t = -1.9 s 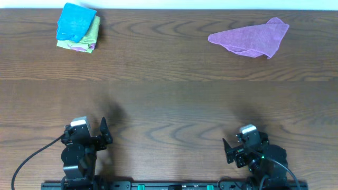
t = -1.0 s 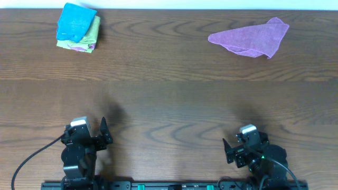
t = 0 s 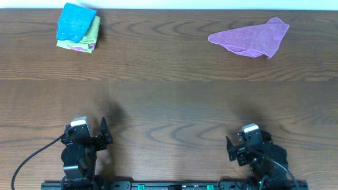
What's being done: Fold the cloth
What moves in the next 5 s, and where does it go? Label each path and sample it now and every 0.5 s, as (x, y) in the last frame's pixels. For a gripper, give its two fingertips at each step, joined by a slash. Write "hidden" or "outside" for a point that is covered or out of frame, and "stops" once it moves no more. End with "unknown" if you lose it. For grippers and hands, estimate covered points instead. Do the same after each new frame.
purple cloth: (253, 39) (253, 39) (253, 39) (253, 39) (253, 39) (253, 39) (253, 39) (253, 39) (245, 39) (236, 39) (198, 67)
robot's right gripper: (228, 136)/(254, 127) (240, 109)/(271, 107) (249, 84)/(277, 89) (261, 44)/(287, 51) (252, 43)/(273, 49) (262, 41)/(277, 53) (264, 34)/(274, 48) (268, 46)/(268, 46) (263, 28)/(263, 28) (228, 20)/(228, 20) (198, 38)/(198, 38)

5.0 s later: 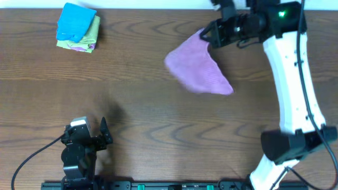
purple cloth: (198, 67) (189, 93) (205, 92) (211, 88) (211, 88) (211, 88) (211, 88) (210, 87) (205, 87) (200, 86) (200, 86)
robot's right gripper: (198, 38)/(198, 38) (175, 75)/(175, 75) (224, 61)/(253, 56) (215, 59)/(215, 59) (200, 63)/(200, 63) (199, 61)/(199, 61) (200, 62)/(200, 62) (197, 58)/(197, 58) (175, 59)/(175, 59) (158, 62)/(158, 62) (169, 56)/(169, 56)

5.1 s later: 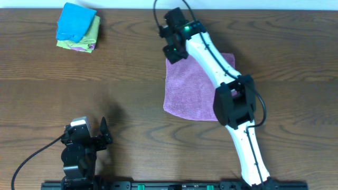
purple cloth: (200, 86) (200, 86) (199, 86) (185, 82) (182, 79) stops
robot's left gripper: (77, 124)/(103, 119) (77, 124)/(103, 119) (77, 124)/(103, 119) (77, 124)/(103, 119) (77, 124)/(103, 119) (77, 124)/(103, 119) (77, 124)/(103, 119) (92, 119)/(115, 116) (99, 117)/(119, 114) (110, 118)/(127, 116) (126, 114)/(145, 112)
robot's right gripper: (175, 56)/(175, 56) (179, 58)/(179, 58) (174, 60)/(174, 60) (152, 65)/(152, 65) (149, 54)/(149, 54) (162, 42)/(162, 42) (195, 48)/(195, 48) (221, 57)/(221, 57) (222, 91)/(233, 87) (231, 104)/(249, 95) (234, 101)/(252, 94)

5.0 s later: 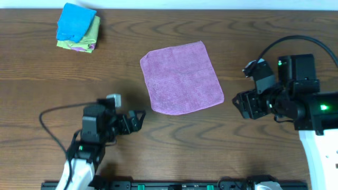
purple cloth: (182, 79) (182, 79) (182, 79) (183, 79) (183, 80) (184, 81) (184, 82) (181, 81) (173, 80) (168, 83) (167, 84)
robot's left gripper: (126, 114)/(145, 112) (139, 99)/(155, 95) (148, 102)/(163, 98) (158, 102)/(171, 98) (164, 112)/(175, 107) (167, 119)/(174, 115) (165, 123)/(171, 119) (162, 121)/(162, 121) (141, 109)/(141, 109) (132, 113)/(132, 113) (133, 110)/(133, 110)
robot's right gripper: (234, 101)/(252, 94) (242, 94)/(261, 90) (241, 91)/(260, 86) (240, 91)/(259, 86) (238, 91)/(257, 86) (238, 90)/(256, 85) (239, 88)/(256, 83) (239, 86)/(255, 82) (237, 84)/(252, 80) (214, 100)/(223, 99) (201, 117)/(209, 116)

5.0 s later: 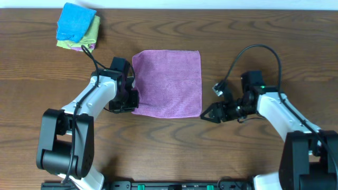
purple cloth: (167, 84) (167, 84) (167, 84) (168, 83) (166, 83) (163, 83) (160, 87) (159, 81) (158, 79) (156, 84) (157, 88)
robot's left gripper: (133, 110)/(133, 110) (133, 109)/(134, 109) (134, 109)/(134, 109) (135, 108)/(135, 108) (136, 95)/(137, 95) (130, 110)/(130, 110) (127, 119)/(128, 118) (128, 103)/(128, 103) (121, 92)/(122, 92) (120, 115)/(130, 110) (117, 102)/(139, 93)
robot's right gripper: (201, 117)/(209, 116) (197, 119)/(206, 118) (192, 115)/(198, 115) (196, 115)/(196, 115) (198, 100)/(198, 100) (200, 95)/(200, 95) (199, 95)/(199, 95) (195, 85)/(195, 85) (190, 76)/(190, 76) (192, 78)/(192, 78) (196, 82)/(198, 81)

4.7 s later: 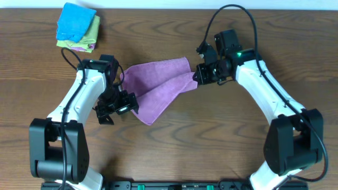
purple cloth: (156, 87) (157, 88) (158, 89) (158, 89) (158, 89) (159, 90) (159, 93) stops
robot's left gripper: (114, 122)/(137, 112) (119, 92)/(140, 85) (132, 80)/(132, 80) stops
robot's right gripper: (194, 78)/(194, 78) (192, 91)/(207, 88) (194, 73)/(194, 73) (191, 82)/(191, 82) (190, 79)/(190, 79) (187, 88)/(187, 88) (191, 107)/(191, 107) (187, 110)/(190, 109) (198, 96)/(204, 91) (200, 113)/(207, 106) (196, 109)/(202, 103)

